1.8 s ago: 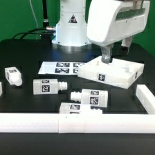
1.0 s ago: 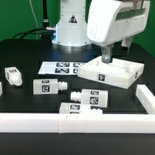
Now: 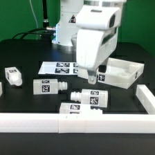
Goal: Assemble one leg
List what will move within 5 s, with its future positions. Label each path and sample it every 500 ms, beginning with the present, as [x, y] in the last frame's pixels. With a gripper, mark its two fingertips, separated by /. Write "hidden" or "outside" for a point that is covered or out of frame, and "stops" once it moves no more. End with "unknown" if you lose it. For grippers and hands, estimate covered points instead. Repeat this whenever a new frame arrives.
white tagged table leg: [90, 98] [91, 97] [91, 97] [92, 90] [75, 65] [56, 58] [46, 62] [45, 65] [43, 68] [41, 71] [40, 72]
gripper: [94, 81]/[101, 72] [90, 98]/[98, 88] [87, 99]/[94, 90] [89, 91]/[93, 87] [62, 54]/[68, 52] [52, 56]/[59, 54] [40, 62]/[47, 60] [35, 70]/[42, 68] [31, 72]/[44, 69] [39, 64]/[58, 59] [55, 71]/[72, 64]

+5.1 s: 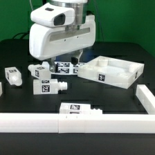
white tagged table leg: [80, 111] [80, 111] [80, 111] [80, 111] [80, 112] [81, 112] [81, 112] [81, 112] [81, 111] [85, 109] [88, 108]
gripper: [55, 71]/[72, 65] [69, 77]/[85, 69] [75, 81]/[91, 72] [64, 99]/[79, 87] [65, 109]/[79, 96] [65, 109]/[79, 95] [67, 107]/[81, 94] [66, 110]/[80, 97] [66, 110]/[80, 97] [71, 105]/[76, 101] [73, 103]/[73, 103]

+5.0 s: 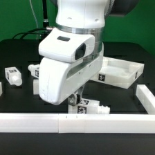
white tagged table leg: [88, 108] [88, 108] [88, 108] [88, 108] [88, 108] [50, 102] [29, 102] [26, 103] stops
gripper: [73, 103]/[73, 103] [78, 103]/[80, 100] [78, 112]/[89, 99] [74, 114]/[86, 101] [77, 111]/[83, 104] [39, 104]/[45, 98] [15, 105]/[21, 99] [15, 106]/[28, 93] [50, 78]/[63, 70] [55, 76]/[69, 69] [75, 55]/[95, 53]

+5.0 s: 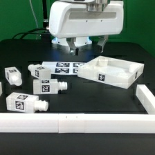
white square tabletop: [112, 71] [112, 71] [112, 71] [112, 71] [112, 71] [112, 71] [112, 72] [114, 71] [116, 70] [114, 67] [111, 67]
gripper: [75, 55]/[95, 53] [77, 55]/[98, 52] [78, 53]/[101, 52] [77, 53]/[100, 53] [84, 53]/[105, 54] [79, 59]/[99, 61] [82, 68]/[102, 70] [88, 69]/[97, 70] [87, 68]/[89, 68] [78, 66]/[80, 66] [74, 66]/[76, 65]

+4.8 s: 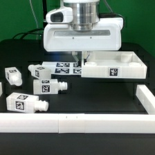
white square tabletop: [113, 65] [107, 71] [105, 79] [114, 91] [114, 93] [115, 99] [114, 102] stops
gripper: [81, 66]/[83, 66] [65, 75]/[67, 75] [70, 80]/[72, 80] [76, 92]/[79, 92] [76, 95]/[78, 95] [76, 104]/[79, 104] [71, 104]/[83, 104] [63, 78]/[91, 77] [67, 70]/[94, 70] [56, 69]/[79, 65] [52, 71]/[73, 65]

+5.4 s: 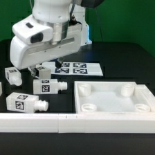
white tagged table leg: [40, 72] [40, 72] [40, 72] [40, 72] [40, 72] [40, 72] [40, 72] [49, 65] [63, 53] [55, 50] [85, 47]
gripper: [37, 74]/[56, 68] [39, 72]/[58, 65] [41, 73]/[59, 65] [31, 67]/[47, 59] [31, 67]/[49, 61] [32, 70]/[51, 66] [33, 73]/[52, 70] [36, 73]/[48, 71] [53, 58]/[62, 57] [51, 48]/[62, 49] [80, 44]/[92, 45]

